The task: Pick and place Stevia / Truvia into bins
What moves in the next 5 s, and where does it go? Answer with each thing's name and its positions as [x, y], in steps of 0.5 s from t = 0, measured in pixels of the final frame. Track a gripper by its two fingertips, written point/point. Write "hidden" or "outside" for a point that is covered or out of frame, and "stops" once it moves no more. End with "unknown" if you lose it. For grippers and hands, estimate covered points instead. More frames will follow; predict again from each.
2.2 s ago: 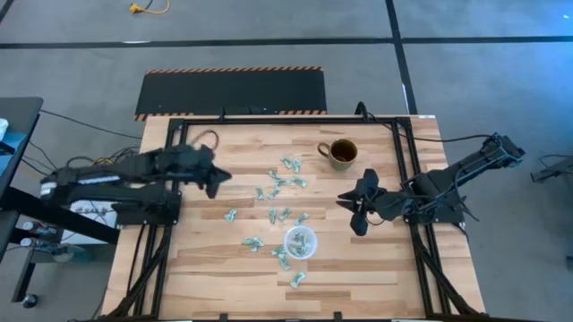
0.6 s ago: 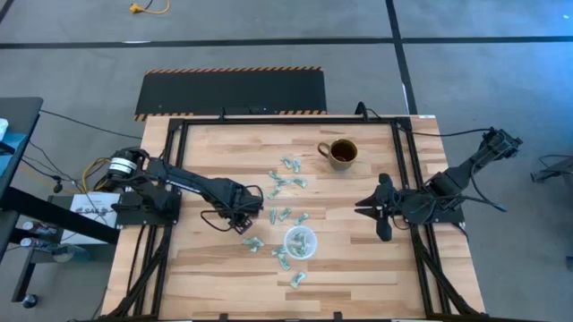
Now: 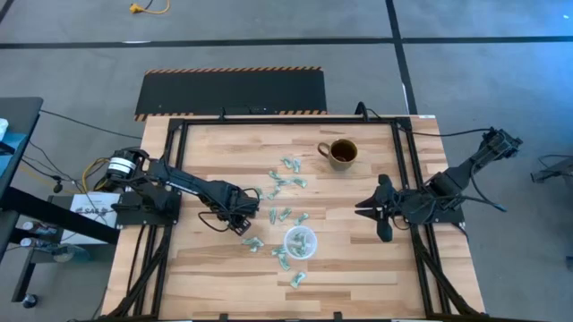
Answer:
green sweetener packet: hidden hidden [275, 205] [301, 224] [303, 239] stops
robot's left gripper: [226, 215]/[235, 223] [233, 218]/[234, 218] [279, 212]/[279, 213] [304, 231]/[304, 232] [304, 242]/[304, 245] [296, 236]/[297, 246] [251, 237]/[255, 245] [257, 241]/[262, 249] [252, 242]/[257, 250] [251, 239]/[255, 246] [258, 242]/[258, 243]

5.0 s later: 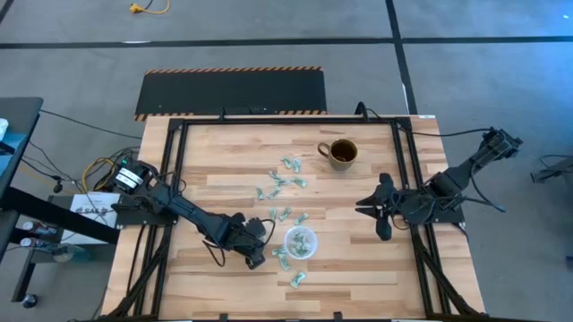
robot's left gripper: [258, 242]/[258, 243] [273, 243]/[273, 243] [299, 238]/[299, 238] [298, 247]/[298, 247] [278, 232]/[280, 239] [243, 229]/[247, 235] [241, 231]/[247, 241] [245, 234]/[252, 243] [247, 232]/[249, 236] [268, 230]/[268, 230] [309, 236]/[309, 236]

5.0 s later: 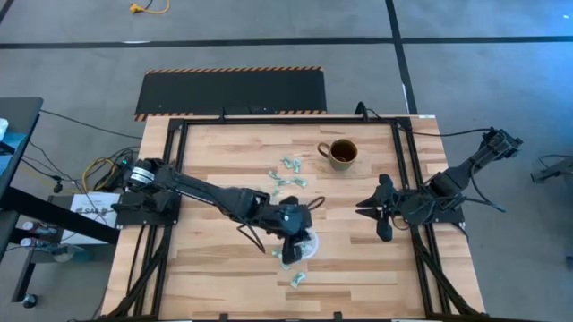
green sweetener packet: [299, 182] [299, 182] [299, 182] [299, 182] [299, 182] [299, 182] [298, 182] [297, 182] [295, 180] [305, 205] [301, 237]
robot's left gripper: [309, 237]/[309, 238] [305, 243]/[305, 244] [298, 231]/[300, 238] [277, 200]/[281, 206] [258, 202]/[262, 208] [259, 212]/[262, 218] [260, 211]/[262, 217] [261, 203]/[263, 209] [261, 201]/[263, 207] [257, 195]/[260, 201] [259, 192]/[261, 200]
robot's right gripper: [356, 211]/[356, 207] [356, 211]/[356, 207] [354, 207]/[355, 203] [330, 186]/[331, 182] [310, 182]/[311, 178] [299, 185]/[301, 177] [300, 187]/[305, 177] [301, 184]/[302, 182] [300, 181]/[300, 181] [309, 208]/[309, 207] [307, 239]/[307, 237]

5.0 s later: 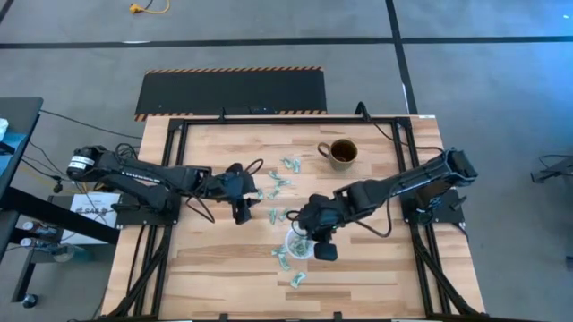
green sweetener packet: [272, 216] hidden hidden hidden hidden hidden [296, 221] [296, 241] stops
robot's left gripper: [259, 192]/[261, 200] [267, 205]/[266, 217] [273, 210]/[270, 222] [274, 213]/[271, 225] [274, 214]/[273, 220] [275, 214]/[275, 215] [296, 222]/[296, 222] [296, 242]/[296, 243] [297, 240]/[297, 240] [298, 234]/[297, 242] [276, 215]/[277, 222]
robot's right gripper: [307, 239]/[307, 237] [321, 223]/[321, 221] [342, 216]/[343, 215] [343, 216]/[344, 215] [343, 215]/[344, 215] [344, 215]/[344, 215] [343, 213]/[343, 213] [343, 214]/[343, 213] [343, 214]/[343, 213] [343, 214]/[343, 214] [331, 249]/[331, 248]

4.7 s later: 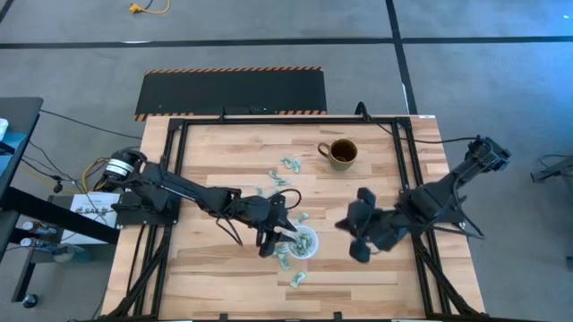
robot's left gripper: [297, 231]/[296, 239] [276, 211]/[277, 218] [276, 212]/[278, 218] [278, 210]/[279, 216] stops
robot's right gripper: [336, 226]/[336, 226] [325, 268]/[325, 268] [308, 284]/[305, 277] [304, 285]/[295, 276] [299, 287]/[291, 281] [302, 290]/[295, 285] [299, 283]/[292, 279] [300, 283]/[293, 279] [294, 277]/[294, 277] [289, 250]/[288, 250] [298, 247]/[297, 247]

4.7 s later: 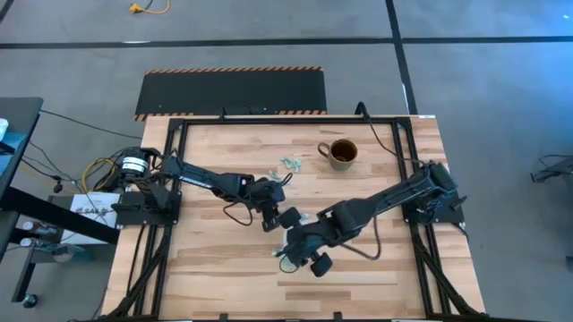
green sweetener packet: hidden hidden hidden [285, 214] [285, 214] [285, 213] [284, 206] [289, 219] [295, 239] [299, 240] [304, 241]
robot's left gripper: [279, 207]/[280, 214] [279, 207]/[281, 214] [282, 206]/[284, 213] [284, 208]/[284, 215] [284, 211]/[285, 218] [285, 213]/[285, 214] [282, 205]/[282, 206] [289, 228]/[289, 228] [294, 242]/[294, 243] [292, 237]/[292, 244] [276, 224]/[277, 230]
robot's right gripper: [288, 248]/[288, 248] [299, 242]/[299, 240] [305, 238]/[302, 229] [325, 216]/[325, 210] [333, 223]/[335, 217] [332, 216]/[334, 210] [336, 214]/[338, 208] [345, 211]/[346, 206] [339, 208]/[341, 203] [336, 216]/[336, 210] [333, 219]/[331, 214]

